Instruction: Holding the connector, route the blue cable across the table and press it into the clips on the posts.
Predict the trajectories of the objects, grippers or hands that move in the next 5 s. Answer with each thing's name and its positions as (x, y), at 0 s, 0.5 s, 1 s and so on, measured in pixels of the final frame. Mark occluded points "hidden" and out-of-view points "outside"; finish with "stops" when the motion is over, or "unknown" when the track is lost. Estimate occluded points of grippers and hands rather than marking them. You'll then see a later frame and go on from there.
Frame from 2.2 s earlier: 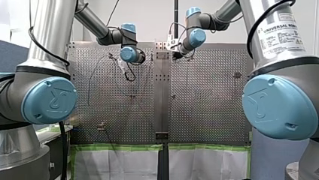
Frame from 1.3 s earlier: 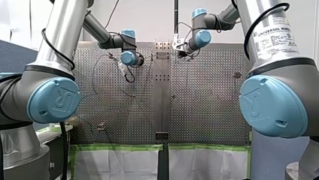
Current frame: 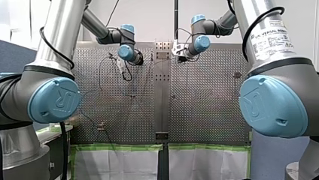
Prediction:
robot's left gripper: (142, 61) (143, 63) (144, 72) (141, 61) (145, 60) (142, 59) (142, 55) (144, 60) (145, 59) (145, 62) (138, 58)
robot's right gripper: (179, 60) (176, 57) (171, 51) (166, 52) (162, 51) (161, 51) (164, 52) (168, 56) (173, 58) (177, 61) (178, 57)

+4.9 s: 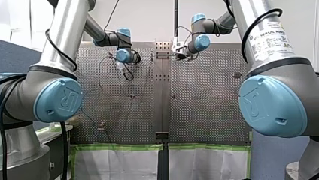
robot's left gripper: (139, 58) (135, 60) (133, 62) (131, 61) (137, 60) (143, 46) (150, 39) (162, 39) (168, 47) (166, 60) (163, 65)

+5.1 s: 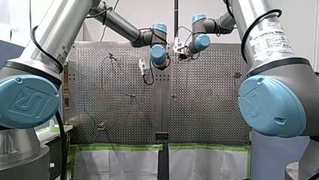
robot's left gripper: (163, 65) (163, 57) (163, 53) (163, 58) (162, 59) (160, 59) (160, 65) (161, 73) (163, 85) (164, 98) (168, 97)
robot's right gripper: (180, 57) (180, 57) (179, 57) (180, 57) (180, 57) (179, 58) (181, 64) (184, 75) (186, 83) (187, 99) (190, 97)

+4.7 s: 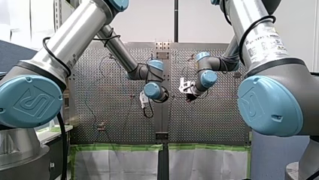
robot's left gripper: (166, 96) (168, 98) (167, 97) (164, 98) (159, 93) (157, 94) (160, 97) (167, 97) (174, 91) (187, 94) (187, 100)
robot's right gripper: (188, 98) (192, 97) (195, 97) (196, 96) (200, 91) (200, 90) (200, 91) (201, 91) (202, 91) (204, 91) (204, 91)

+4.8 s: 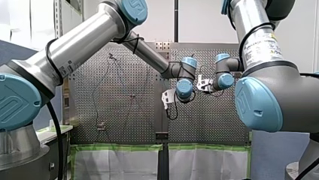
blue cable: (131, 88) (131, 88) (131, 88) (131, 88) (131, 88) (132, 87) (132, 87) (133, 86) (134, 85) (135, 84) (137, 83)
robot's left gripper: (186, 98) (189, 97) (189, 96) (187, 93) (186, 94) (187, 94) (186, 87) (183, 77) (190, 75) (191, 72) (191, 68)
robot's right gripper: (204, 91) (204, 91) (204, 91) (204, 91) (204, 91) (205, 89) (204, 78) (202, 71) (202, 65) (202, 60) (200, 52)

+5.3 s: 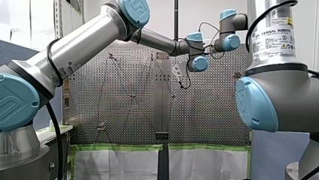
robot's left gripper: (190, 64) (181, 64) (184, 60) (183, 59) (182, 64) (185, 64) (190, 53) (181, 43) (178, 38) (174, 47) (166, 55)
robot's right gripper: (200, 51) (201, 53) (203, 55) (204, 55) (205, 55) (205, 56) (204, 57) stops

